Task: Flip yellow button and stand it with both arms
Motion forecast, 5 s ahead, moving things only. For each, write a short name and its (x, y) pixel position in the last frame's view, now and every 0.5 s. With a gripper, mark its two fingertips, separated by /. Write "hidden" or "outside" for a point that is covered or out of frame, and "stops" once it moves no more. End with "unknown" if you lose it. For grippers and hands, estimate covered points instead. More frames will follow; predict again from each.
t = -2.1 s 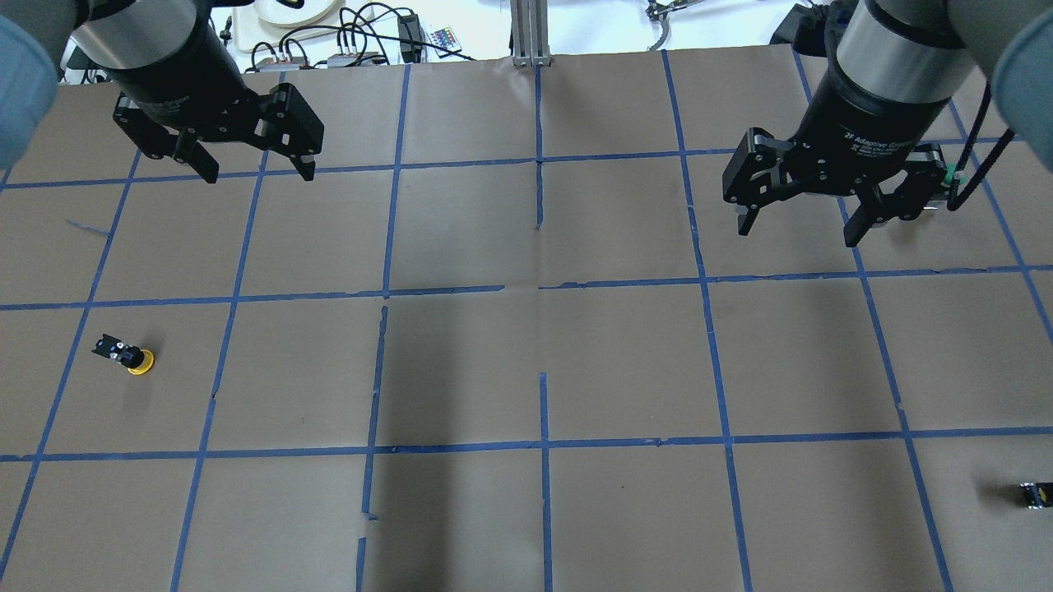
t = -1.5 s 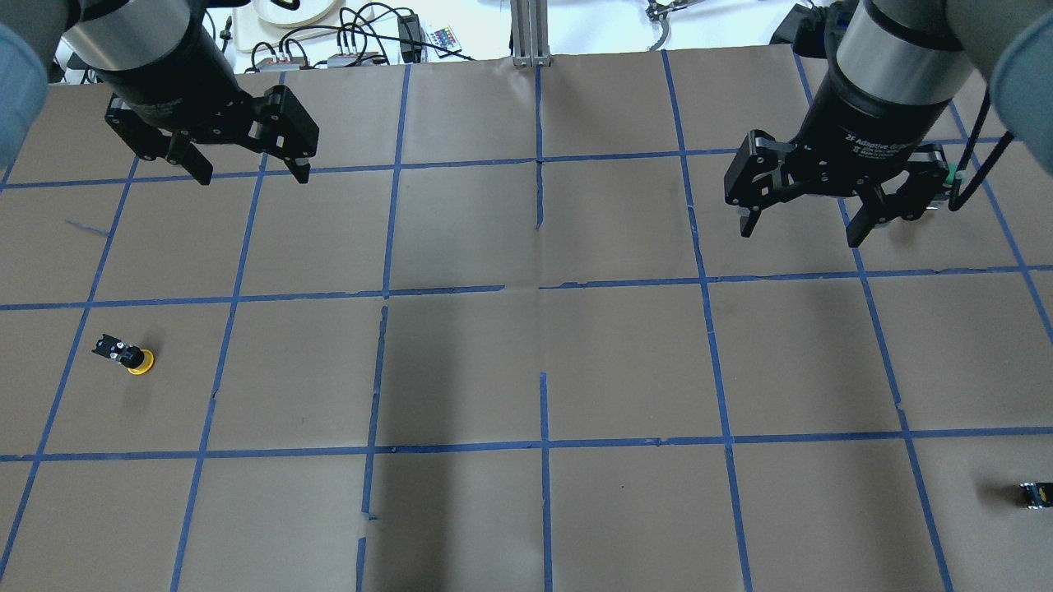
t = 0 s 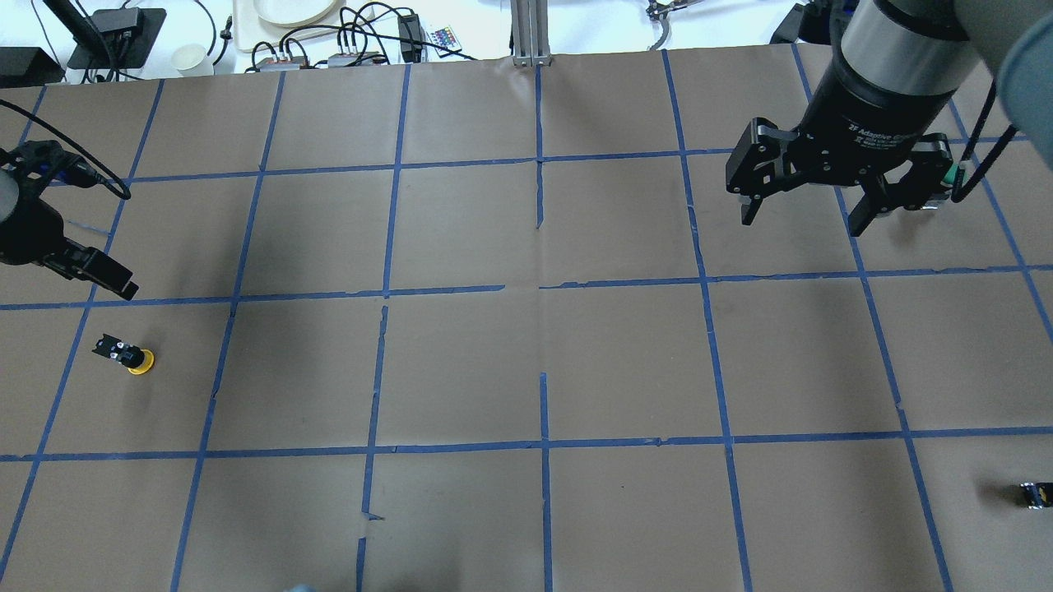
yellow push button: (125, 355) (125, 355) (125, 355) (125, 355) (125, 355) (124, 353) (121, 345) (198, 320) (327, 284) (449, 251) (517, 245)
robot's left gripper: (75, 275)/(130, 293) (75, 299)/(120, 321) (86, 325)/(129, 347) (90, 334)/(133, 356) (97, 339)/(137, 359) (111, 347)/(136, 359) (105, 341)/(125, 350) (157, 330)/(177, 337) (296, 312)/(309, 310) (446, 256)/(452, 238) (511, 256)/(514, 232)
robot's right gripper: (751, 219)/(849, 230) (752, 217)/(851, 228) (754, 225)/(854, 234) (754, 221)/(854, 231) (754, 221)/(854, 232) (754, 222)/(854, 232) (754, 221)/(854, 232) (756, 222)/(856, 232) (752, 197)/(843, 238) (747, 178)/(818, 243) (716, 159)/(765, 244)

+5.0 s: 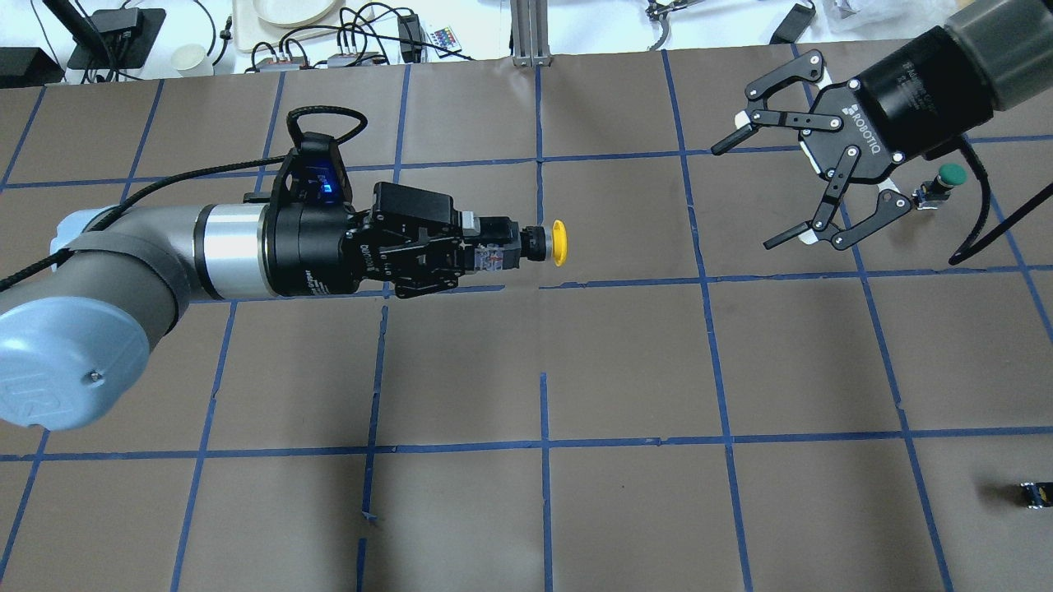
yellow push button: (518, 245) (531, 229) (548, 232) (552, 234) stops
robot's left gripper: (511, 255)/(514, 231) (525, 237)/(524, 210) (543, 244)/(542, 215) stops
robot's right gripper: (716, 158)/(764, 243) (695, 141)/(725, 232) (644, 140)/(661, 231) (631, 160)/(649, 249) (617, 172)/(635, 268) (607, 185)/(624, 279) (587, 188)/(604, 283) (582, 201)/(598, 292) (578, 205)/(593, 288) (576, 210)/(590, 289) (573, 227)/(580, 271)

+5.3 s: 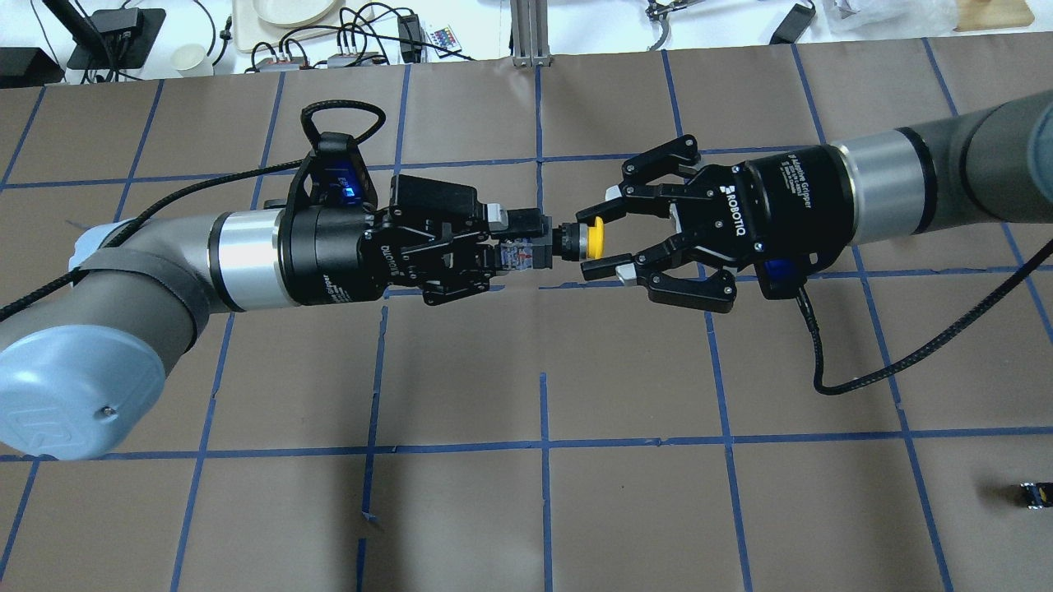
yellow push button: (551, 242) (560, 233) (615, 222) (713, 259) (811, 294) (906, 299) (965, 290) (1003, 280) (1003, 289) (993, 291) (982, 287)
robot's left gripper: (547, 252)/(546, 223) (531, 266)/(528, 194) (470, 261)/(476, 194) (329, 272)/(374, 231) (239, 222)/(313, 209) (252, 143)/(337, 150) (211, 143)/(296, 140) (201, 153)/(288, 153) (217, 154)/(302, 153) (220, 150)/(303, 149) (217, 145)/(300, 143)
robot's right gripper: (574, 225)/(581, 269) (576, 219)/(583, 264) (638, 207)/(649, 251) (743, 259)/(767, 297) (814, 271)/(845, 299) (914, 277)/(949, 288) (976, 271)/(1004, 266) (1014, 270)/(1032, 252) (1021, 283)/(1032, 262) (999, 292)/(1003, 269) (992, 291)/(995, 268)

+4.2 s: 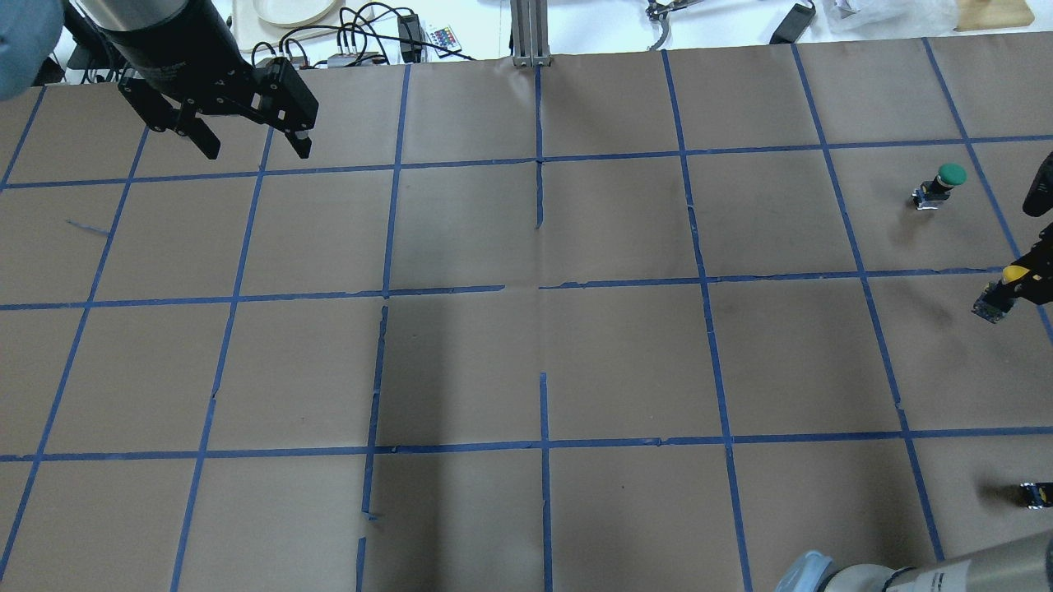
yellow push button: (1000, 294) (989, 290) (978, 285) stops
robot's left gripper: (220, 153)/(303, 152) (219, 149)/(303, 147) (216, 143)/(300, 141) (216, 140)/(300, 138) (214, 136)/(298, 134) (208, 132)/(293, 130) (205, 128)/(291, 126) (205, 126)/(291, 123) (206, 126)/(292, 123) (221, 144)/(307, 141) (222, 166)/(310, 162)
robot's right gripper: (1014, 290)/(1023, 269) (995, 292)/(999, 269) (989, 288)/(991, 265) (984, 284)/(987, 256) (1004, 279)/(1017, 225) (997, 260)/(1051, 227) (914, 242)/(998, 248) (821, 236)/(914, 259) (781, 232)/(881, 254) (761, 247)/(859, 265) (771, 245)/(870, 260)

